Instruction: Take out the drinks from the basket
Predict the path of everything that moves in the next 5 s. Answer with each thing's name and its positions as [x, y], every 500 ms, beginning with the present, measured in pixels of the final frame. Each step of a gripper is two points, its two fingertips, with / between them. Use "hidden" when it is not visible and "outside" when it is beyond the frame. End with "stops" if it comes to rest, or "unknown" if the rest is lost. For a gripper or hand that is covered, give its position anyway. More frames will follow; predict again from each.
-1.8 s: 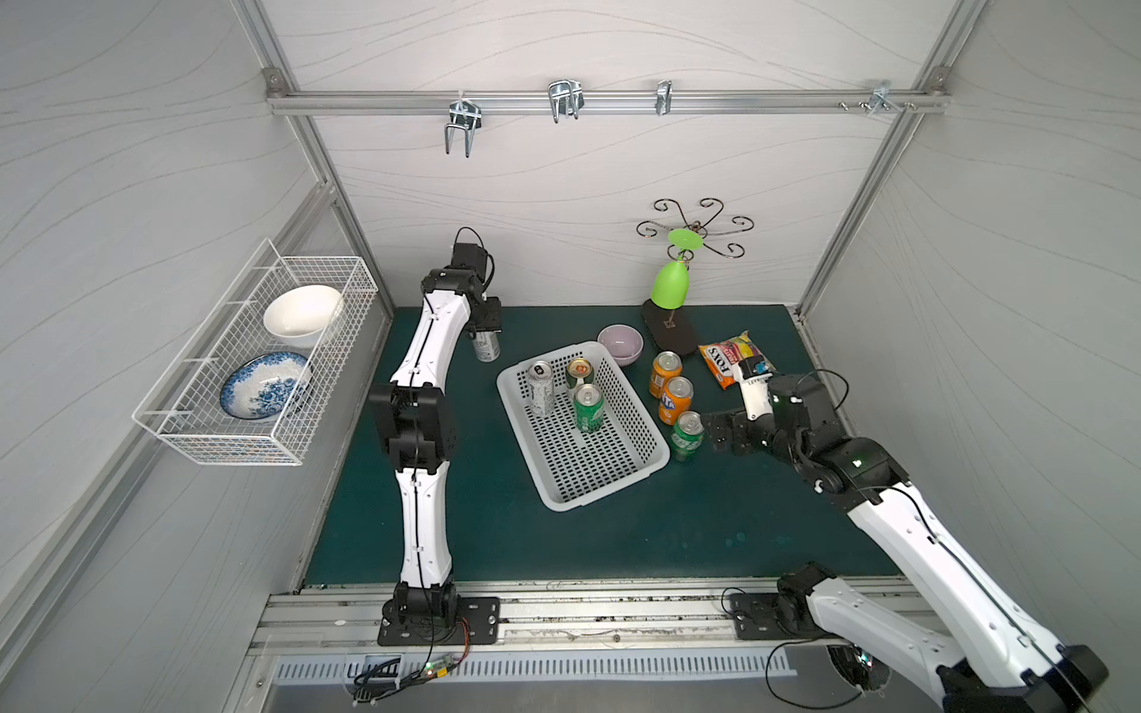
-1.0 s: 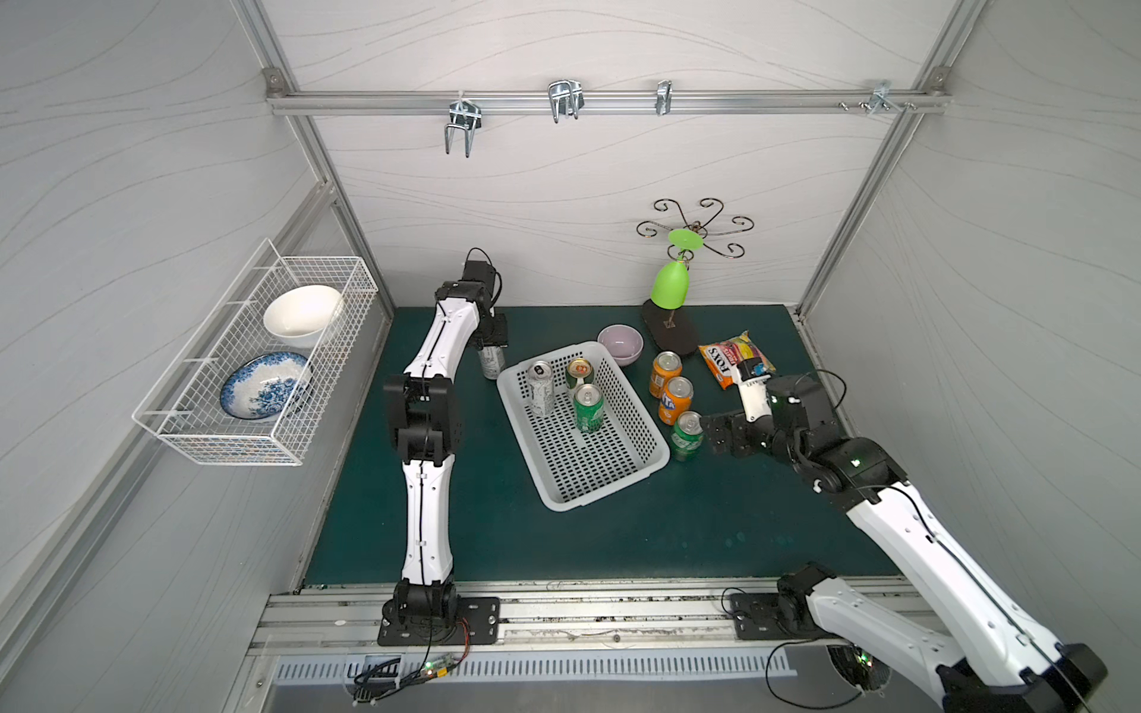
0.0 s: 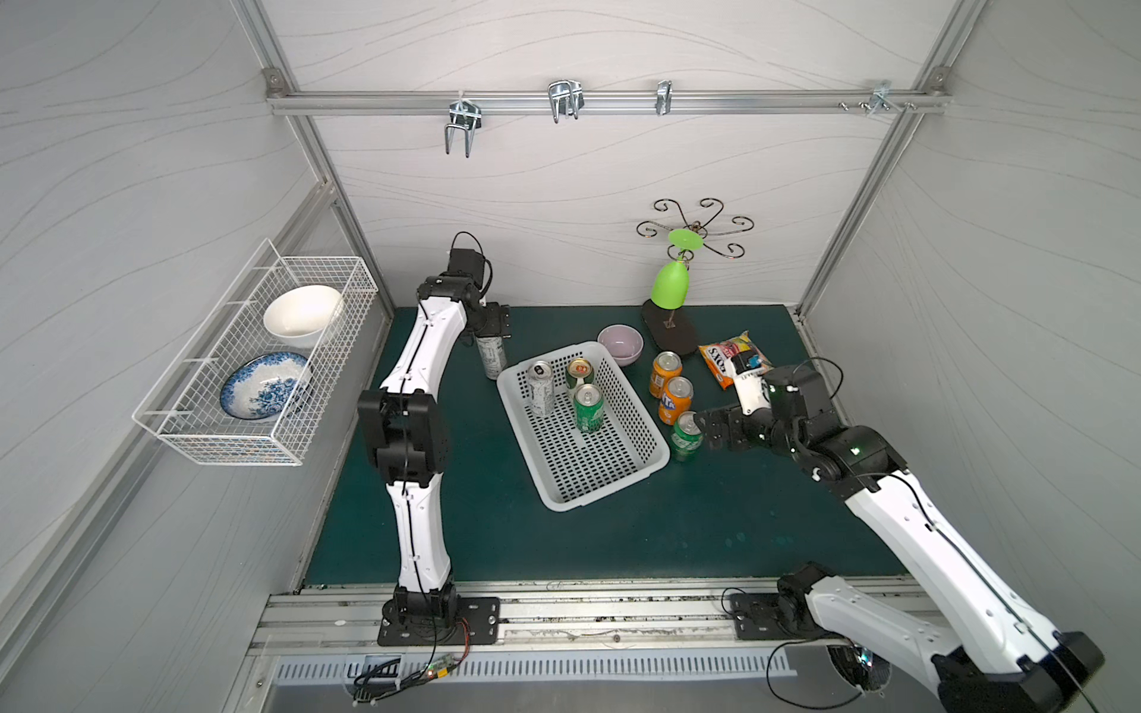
green soda can: [588, 406] [588, 406] [588, 406] [588, 406] [588, 406] [588, 406] [593, 406] [620, 401] [670, 420] [693, 453] [694, 469]
left gripper: [474, 337]/[510, 333] [494, 386]/[499, 365] [515, 421]/[509, 401] [526, 435]/[515, 417] stops
right gripper: [697, 415]/[702, 446] [648, 414]/[658, 442] [598, 409]/[613, 436] [576, 404]/[592, 431] [575, 404]/[591, 430] [574, 403]/[590, 428] [580, 402]/[595, 426] [612, 395]/[624, 421] [664, 415]/[676, 445] [685, 448]/[698, 478] [685, 464]/[698, 492]

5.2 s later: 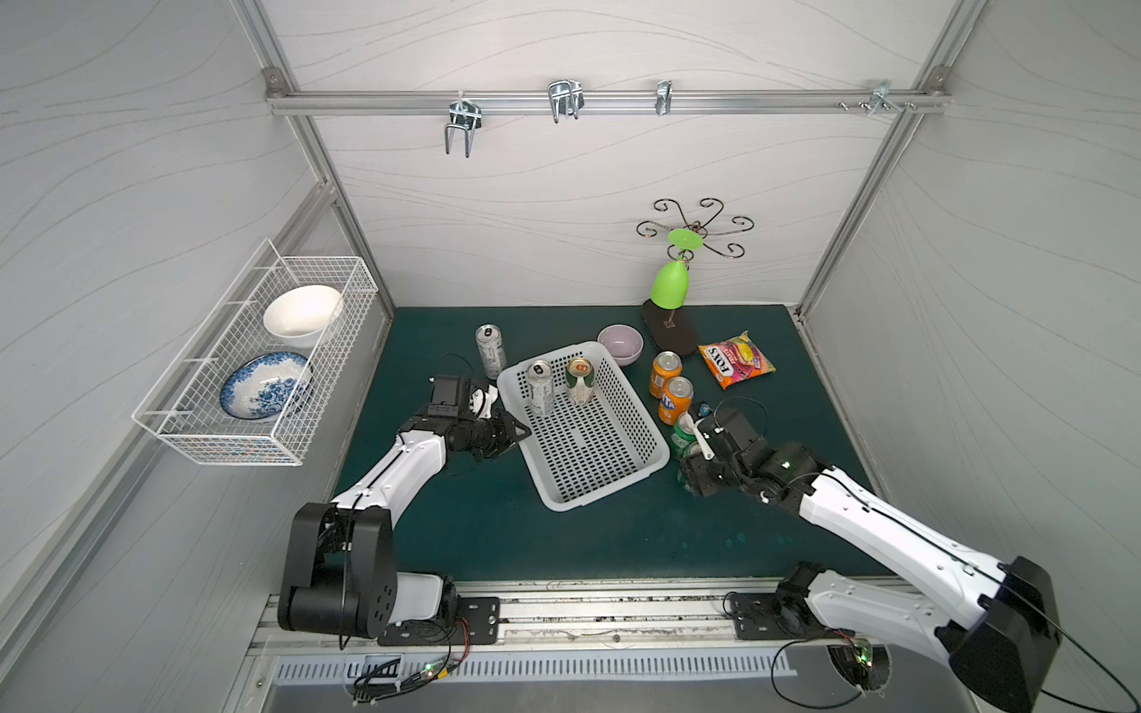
left gripper: [528, 435]/[517, 419] [527, 434]/[517, 418] [527, 432]/[517, 416] [526, 430]/[517, 414] [524, 396]/[521, 376] [530, 371]/[538, 354] [530, 369]/[552, 361] [530, 374]/[561, 372] [528, 380]/[560, 381] [530, 380]/[558, 381] [518, 372]/[547, 373]
right gripper: [685, 467]/[697, 494] [680, 467]/[694, 495] [677, 463]/[691, 493] [674, 459]/[689, 490] [667, 438]/[682, 469] [644, 426]/[659, 455] [623, 421]/[638, 450] stops

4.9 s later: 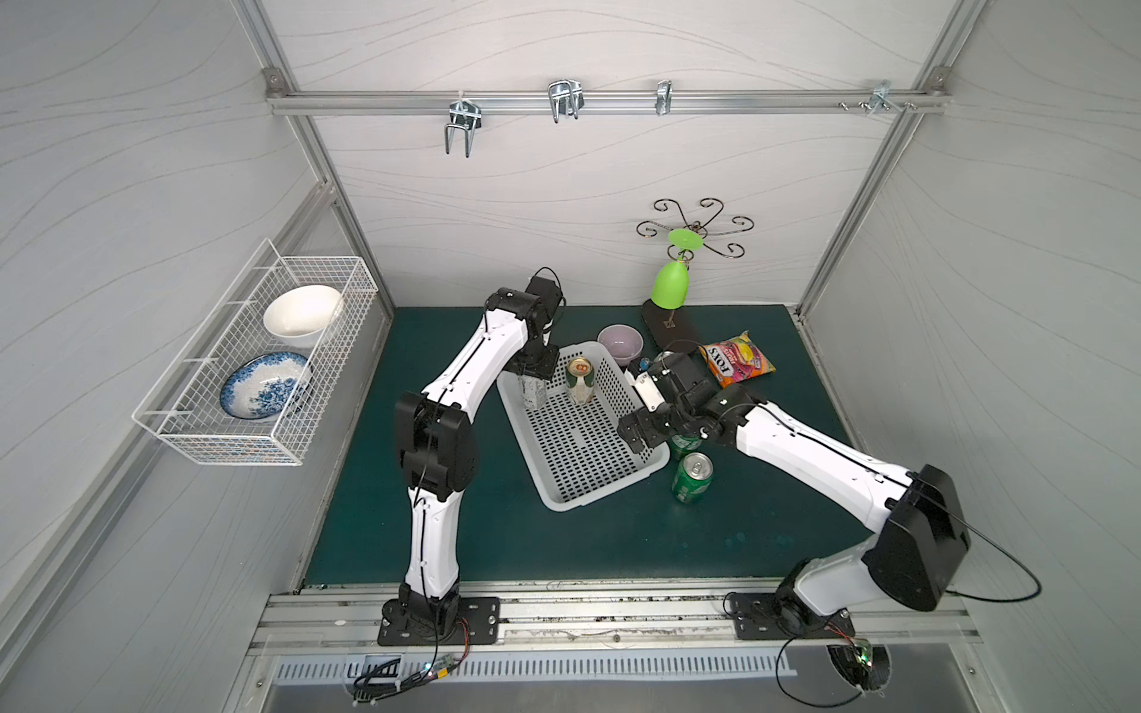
tall silver can: [533, 383] [515, 361] [483, 355] [452, 363] [459, 366] [469, 376] stops
left gripper: [521, 374]/[549, 376] [502, 355]/[531, 355] [469, 351]/[499, 350] [436, 357]/[466, 354] [443, 361]/[474, 358] [453, 368]/[483, 365] [456, 373]/[488, 369] [456, 371]/[490, 367] [455, 367]/[494, 362] [465, 360]/[495, 349] [480, 353]/[494, 332]
right gripper: [619, 424]/[635, 453] [631, 423]/[646, 451] [637, 424]/[653, 452] [641, 426]/[657, 454] [646, 429]/[662, 458] [651, 432]/[667, 461] stops

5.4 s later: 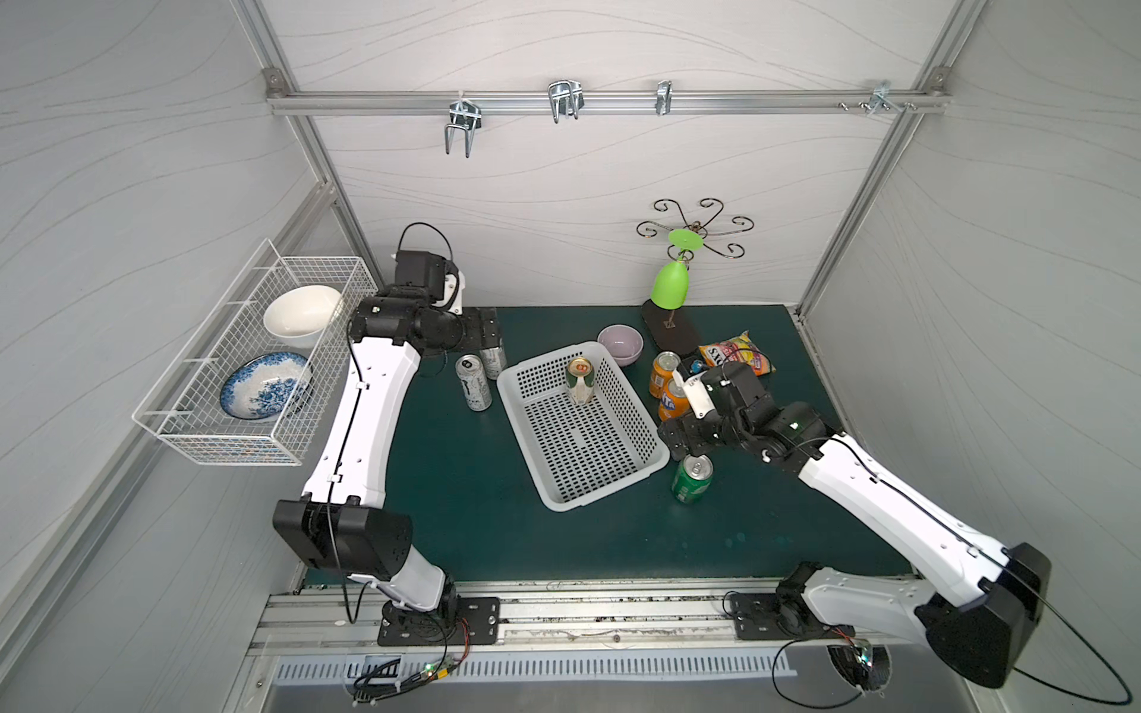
cream and green can with gold top: [579, 380] [579, 380] [579, 380] [579, 380] [579, 380] [579, 379] [577, 378] [567, 367] [521, 383] [478, 424] [487, 424]
left gripper: [494, 346]/[494, 317] [559, 371]/[562, 344] [573, 364]/[594, 349] [567, 373]/[599, 374] [567, 379]/[599, 383] [566, 381]/[597, 386] [563, 379]/[594, 384] [553, 369]/[583, 376] [506, 392]/[538, 399] [462, 431]/[496, 433] [474, 431]/[506, 431]

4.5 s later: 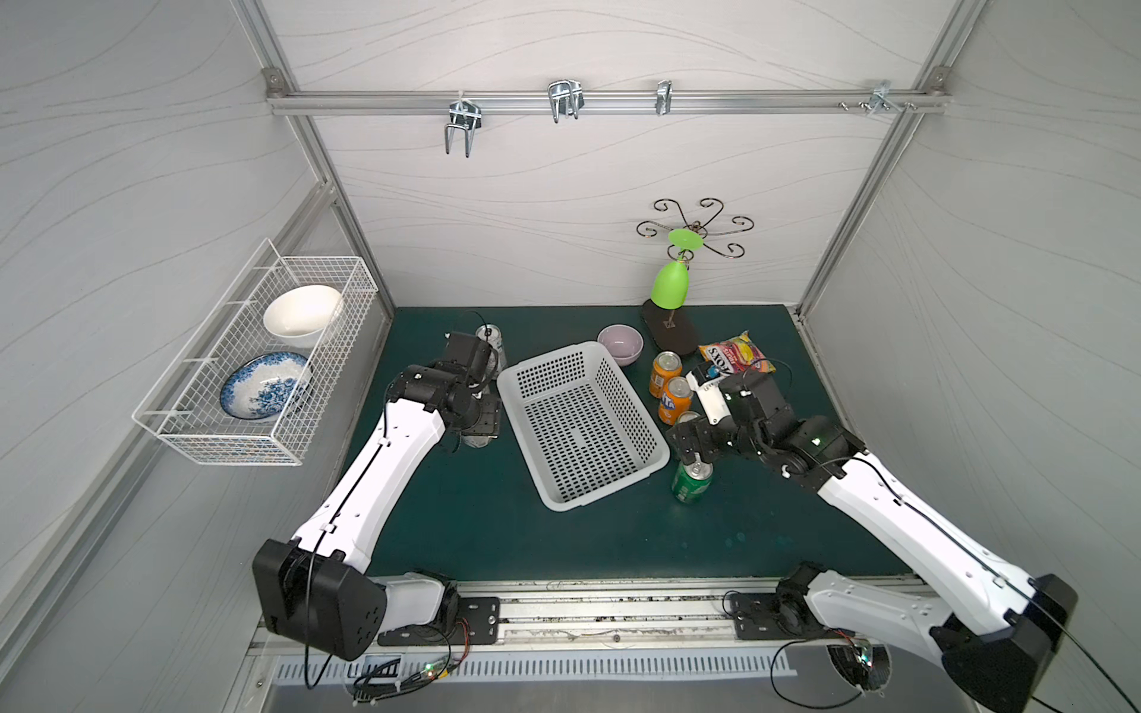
cream and green can with gold top: [478, 424] [487, 424] [488, 428] [488, 430] [488, 429] [487, 428] [487, 428] [487, 428] [487, 428] [490, 424] [501, 409]
left gripper: [462, 431]/[496, 433] [474, 431]/[506, 431] [477, 434]/[509, 434] [477, 435]/[511, 434] [468, 436]/[497, 429] [459, 437]/[468, 422] [450, 436]/[443, 414] [448, 429]/[439, 408] [461, 431]/[453, 410] [476, 441]/[470, 422] [485, 432]/[480, 412]
right gripper: [670, 430]/[683, 462] [672, 430]/[683, 462] [672, 430]/[683, 462] [672, 430]/[683, 462] [695, 426]/[702, 456] [733, 420]/[733, 447] [757, 417]/[754, 442] [738, 414]/[741, 437] [721, 408]/[723, 430] stops

